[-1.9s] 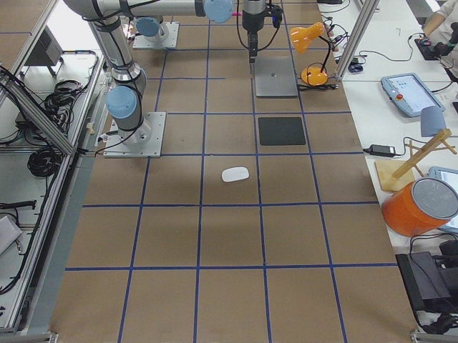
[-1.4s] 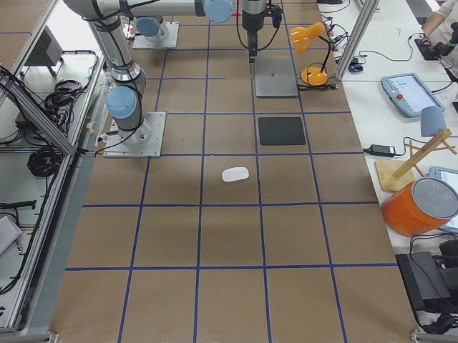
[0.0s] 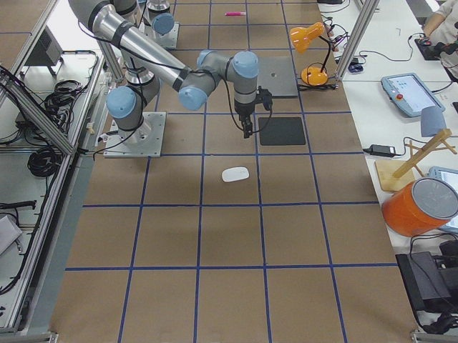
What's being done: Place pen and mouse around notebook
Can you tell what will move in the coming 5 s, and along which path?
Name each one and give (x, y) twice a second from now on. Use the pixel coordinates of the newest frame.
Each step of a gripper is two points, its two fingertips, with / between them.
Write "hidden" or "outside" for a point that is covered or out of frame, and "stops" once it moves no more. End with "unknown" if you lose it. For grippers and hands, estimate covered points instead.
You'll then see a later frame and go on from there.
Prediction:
white computer mouse: (235, 174) (235, 174) (235, 174) (233, 174) (236, 170) (255, 148) (274, 127) stops
pink pen: (235, 14) (235, 14) (235, 14) (235, 14) (235, 14) (235, 14) (235, 14) (238, 12) (241, 10) (245, 8) (245, 20)
robot's left gripper: outside outside (238, 1)/(238, 8) (236, 7)/(237, 14) (236, 9)/(236, 15) (236, 11)/(236, 16) (235, 14)/(235, 16) (235, 15)/(235, 16) (237, 11)/(237, 12) (243, 8)/(244, 9) (249, 19)/(250, 20)
robot's right gripper: (242, 121)/(247, 137) (238, 152)/(242, 169) (237, 164)/(242, 181) (236, 166)/(241, 182) (235, 169)/(238, 180) (255, 145)/(257, 156) (278, 120)/(279, 130) (281, 118)/(282, 128) (279, 121)/(280, 131) (281, 115)/(282, 129) (281, 86)/(283, 101)

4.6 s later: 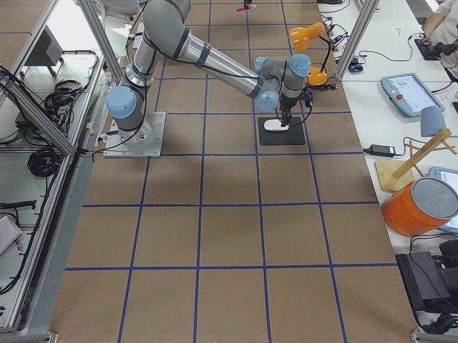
pink pen: (245, 8) (244, 23) (243, 37) (242, 51) (241, 62) (241, 66) (240, 71) (239, 75) stops
robot's left gripper: (245, 9)/(245, 11) (250, 21)/(251, 23) (249, 36)/(251, 38) (244, 51)/(246, 52) (241, 63)/(243, 63) (238, 69)/(241, 70) (240, 72)/(242, 72) (239, 74)/(241, 75) (237, 76)/(240, 76) (235, 71)/(246, 73) (242, 55)/(254, 60)
robot's right gripper: (282, 111)/(283, 126) (278, 78)/(280, 93) (253, 51)/(255, 66) (249, 50)/(251, 65) (251, 53)/(254, 68) stops

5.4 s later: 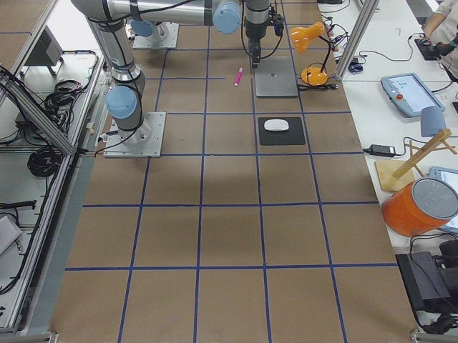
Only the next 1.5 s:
robot's left gripper: (249, 39)/(257, 45) (252, 14)/(256, 21) outside outside

